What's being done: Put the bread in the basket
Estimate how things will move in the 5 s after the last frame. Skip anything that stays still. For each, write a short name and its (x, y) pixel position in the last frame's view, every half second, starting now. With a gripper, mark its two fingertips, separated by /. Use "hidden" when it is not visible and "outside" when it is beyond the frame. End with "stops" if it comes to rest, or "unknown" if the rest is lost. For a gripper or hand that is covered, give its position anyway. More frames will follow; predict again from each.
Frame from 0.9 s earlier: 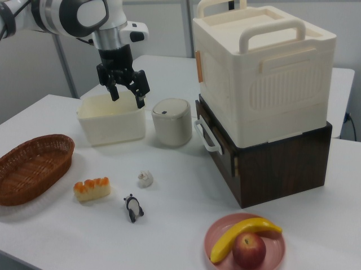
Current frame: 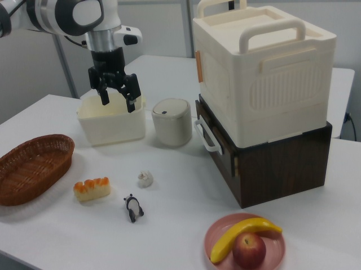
toy bread loaf: (92, 189) (92, 189) (92, 189) (92, 189) (92, 189) (92, 189) (92, 189) (92, 189) (93, 187) (95, 185) (76, 160)
robot gripper: (106, 103)/(131, 111) (107, 109)/(128, 118) (107, 114)/(125, 125) (101, 128)/(115, 139) (94, 144)/(104, 156) (88, 159)/(95, 171) (89, 168)/(95, 180) (89, 178)/(96, 189) (90, 179)/(96, 189) (92, 178)/(95, 186) (72, 153)/(77, 161)

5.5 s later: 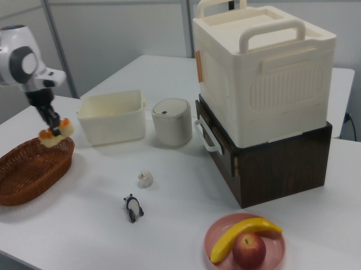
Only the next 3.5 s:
toy bread loaf: (56, 133) (51, 147) (46, 161) (44, 168) stops
robot gripper: (52, 127)/(57, 134) (44, 129)/(54, 134) (36, 130)/(51, 134) (48, 125)/(66, 128) (70, 116)/(91, 117) (79, 111)/(105, 112) (82, 108)/(108, 110) (82, 105)/(108, 109)

